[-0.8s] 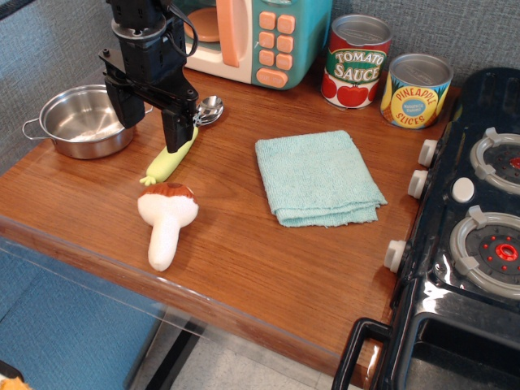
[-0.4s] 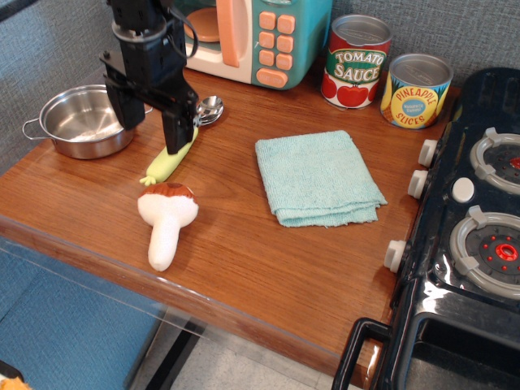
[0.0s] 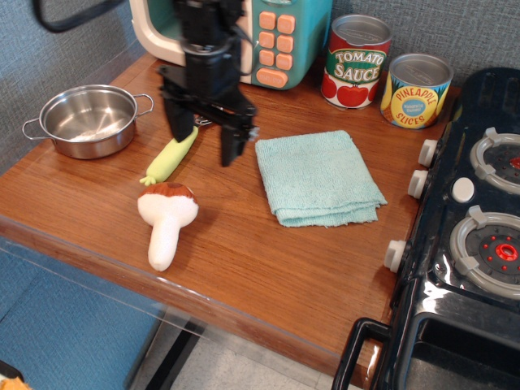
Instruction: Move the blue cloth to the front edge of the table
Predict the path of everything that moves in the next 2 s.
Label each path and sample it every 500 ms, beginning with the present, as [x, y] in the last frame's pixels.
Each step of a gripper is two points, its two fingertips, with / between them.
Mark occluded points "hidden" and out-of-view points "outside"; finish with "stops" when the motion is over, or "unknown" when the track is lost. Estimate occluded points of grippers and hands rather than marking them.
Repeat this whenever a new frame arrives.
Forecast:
light blue folded cloth: [317, 179] [317, 179] [317, 179] [310, 214] [293, 267]
black robot gripper: [181, 140]/[227, 165] [260, 140]/[308, 165] [291, 155]/[336, 180] [298, 191]/[341, 223] [281, 244]/[323, 288]

